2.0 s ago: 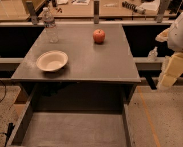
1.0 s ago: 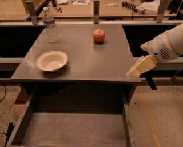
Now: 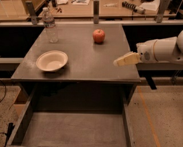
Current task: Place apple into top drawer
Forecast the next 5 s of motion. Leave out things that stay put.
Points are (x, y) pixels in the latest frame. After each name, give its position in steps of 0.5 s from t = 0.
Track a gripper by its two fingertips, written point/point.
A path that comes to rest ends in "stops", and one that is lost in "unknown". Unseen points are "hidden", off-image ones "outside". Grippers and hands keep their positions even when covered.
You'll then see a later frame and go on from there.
red apple: (99, 36) (99, 36) (99, 36) (99, 36) (99, 36) (99, 36) (99, 36) (99, 36) (98, 36) (109, 42) (112, 45)
robot gripper with cream fingers: (115, 63)/(137, 45) (110, 59)/(132, 42) (104, 55)/(128, 40) (99, 51)/(124, 37) (95, 47)/(120, 35) (92, 43)/(116, 32) (91, 39)/(108, 30) (91, 37)/(102, 30) (92, 37)/(101, 30) (102, 44)/(111, 36) (105, 46)/(114, 37)

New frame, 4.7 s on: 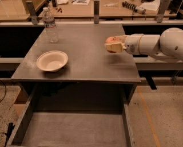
red apple: (113, 45) (112, 44) (110, 47) (108, 57) (106, 66) (102, 78) (91, 96) (80, 114) (73, 124) (70, 124) (69, 123)
robot gripper with cream fingers: (106, 46)/(115, 38) (105, 46)/(114, 37) (103, 49)/(112, 39) (100, 59)/(109, 48) (98, 69)/(107, 56) (92, 82)/(102, 67) (81, 104)/(90, 85) (70, 123)/(80, 103) (65, 133)/(74, 114) (62, 133)/(71, 115) (61, 130)/(70, 113)

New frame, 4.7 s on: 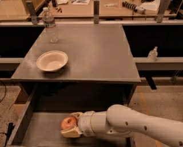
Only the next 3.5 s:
red apple: (69, 125) (69, 122) (68, 119) (68, 115) (73, 108) (77, 102) (84, 95) (89, 90)
robot gripper with cream fingers: (61, 132)/(70, 115) (61, 130)/(70, 112) (62, 128)/(75, 106) (67, 122)/(82, 98) (79, 104)/(88, 89) (90, 87)/(94, 80) (94, 81)/(96, 77) (93, 80)/(95, 77)

